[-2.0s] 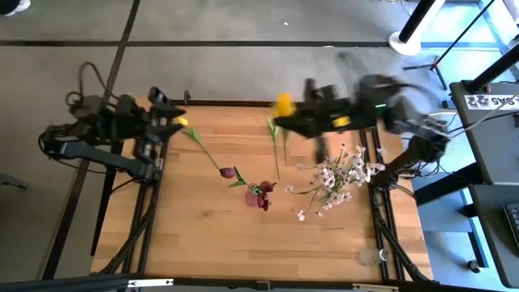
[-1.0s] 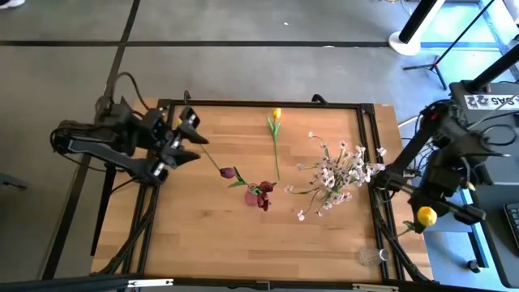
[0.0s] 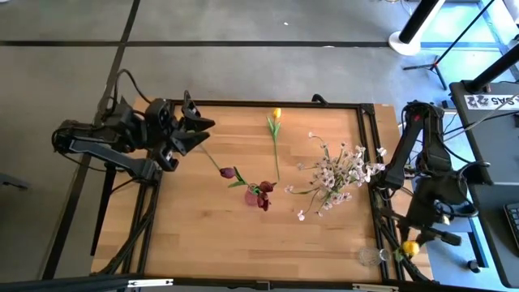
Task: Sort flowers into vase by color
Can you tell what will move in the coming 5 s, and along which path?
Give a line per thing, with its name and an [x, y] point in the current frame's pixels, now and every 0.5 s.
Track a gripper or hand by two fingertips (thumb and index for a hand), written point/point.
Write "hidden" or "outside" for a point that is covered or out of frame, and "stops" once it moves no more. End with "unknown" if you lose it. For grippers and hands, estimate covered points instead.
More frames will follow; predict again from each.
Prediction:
yellow tulip: [401, 252] [395, 245] [393, 238] stops
robot's left gripper: [214, 123]/[209, 134] [215, 105]/[215, 113] [225, 106]/[227, 113] [215, 92]/[221, 96] [210, 87]/[217, 90] [208, 80]/[216, 83] [213, 83]/[220, 86] [215, 94]/[221, 98] [214, 104]/[220, 109] [212, 91]/[219, 95] [218, 95]/[223, 100]
robot's right gripper: [408, 259]/[403, 256] [415, 250]/[398, 240] [415, 229]/[403, 218] [396, 181]/[386, 169] [388, 106]/[387, 96] [380, 114]/[383, 105] [310, 104]/[320, 99] [286, 98]/[296, 97] [269, 117]/[281, 117] [270, 117]/[278, 119] [272, 120]/[274, 120]

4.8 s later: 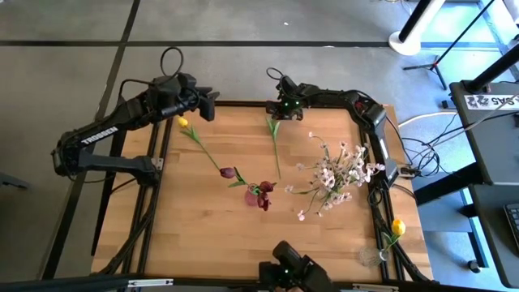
yellow tulip: [275, 137] [279, 122] [305, 89] [389, 165] [402, 200] [414, 235] [419, 262] [396, 259] [385, 261] [387, 268] [386, 266]
robot's left gripper: [212, 89]/[218, 94] [221, 110]/[224, 116] [218, 130]/[218, 139] [224, 116]/[222, 126] [227, 116]/[224, 125] [225, 116]/[223, 124] [225, 114]/[223, 121] [228, 117]/[224, 123] [238, 122]/[239, 127] [194, 116]/[202, 116] [183, 127]/[190, 123]
robot's right gripper: [271, 119]/[276, 120] [263, 103]/[264, 103] [292, 64]/[292, 63] [390, 177]/[390, 176] [452, 256]/[452, 256] [443, 276]/[443, 276] [432, 272]/[432, 271] [403, 267]/[395, 262] [416, 251]/[398, 239] [408, 198]/[392, 183] [396, 163]/[386, 146]

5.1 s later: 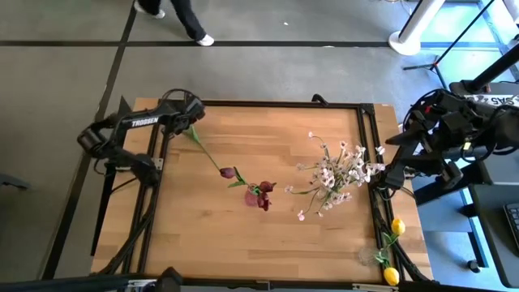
yellow tulip: [196, 140] [197, 139] [208, 118] [235, 107] [265, 110] [276, 122] [284, 122] [345, 147] [407, 200] [447, 260] [412, 255]
human hand: outside outside [289, 10]/[285, 13] [372, 44]/[368, 48] [447, 73]/[441, 76] outside outside outside outside outside outside
robot's left gripper: [182, 125]/[189, 121] [185, 129]/[190, 125] [202, 108]/[202, 107] [214, 78]/[215, 78] [269, 95]/[269, 95] [282, 117]/[281, 118] [286, 118]/[286, 123] [250, 121]/[248, 132] [242, 111]/[241, 122] [242, 127]/[239, 138] [241, 132]/[237, 143]
robot's right gripper: [393, 161]/[384, 144] [389, 148]/[384, 133] [388, 144]/[384, 128] [371, 146]/[371, 130] [298, 147]/[300, 132] [280, 138]/[279, 122] [274, 127]/[274, 126] [324, 130]/[324, 129] [411, 227]/[410, 227] [444, 267]/[444, 266] [416, 262]/[416, 261]

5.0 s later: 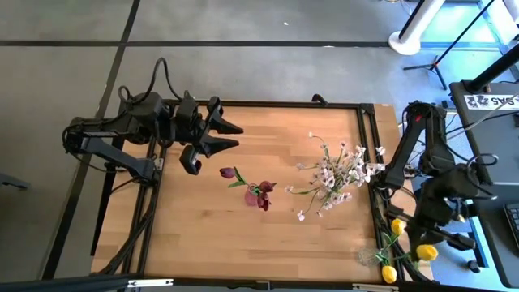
yellow tulip: [412, 255] [406, 252] [401, 249] [396, 252] [392, 256] [388, 259] stops
human hand: outside outside outside outside outside outside [497, 48]/[491, 46] [444, 49]/[436, 46] [446, 51]/[439, 49] [448, 53]/[441, 51] [448, 54]/[441, 53]
robot's left gripper: [241, 132]/[237, 143] [242, 132]/[238, 143] [242, 130]/[238, 141] [243, 122]/[240, 132] [245, 117]/[242, 127] [244, 114]/[242, 124] [212, 122]/[208, 132] [218, 141]/[215, 150] [223, 154]/[219, 162] [214, 165]/[210, 173] [213, 173]/[208, 180]
robot's right gripper: [416, 262]/[416, 261] [428, 250]/[427, 250] [408, 254]/[407, 253] [416, 255]/[400, 247] [397, 231]/[380, 215] [328, 179]/[323, 166] [345, 99]/[348, 93] [379, 99]/[379, 99] [360, 114]/[360, 114] [372, 116]/[374, 116] [327, 145]/[328, 144]

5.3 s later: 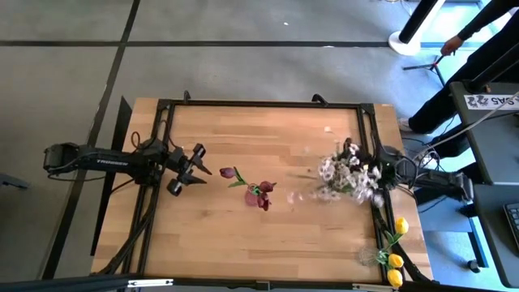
human hand: [448, 55]/[441, 54] [448, 54]/[442, 52] [448, 55]/[442, 53] [450, 55]/[443, 54] [452, 55]/[445, 54] [452, 57]/[445, 56] [454, 54]/[448, 52] [457, 53]/[450, 52] stops
robot's right gripper: [325, 160]/[325, 158] [328, 146]/[328, 145] stops

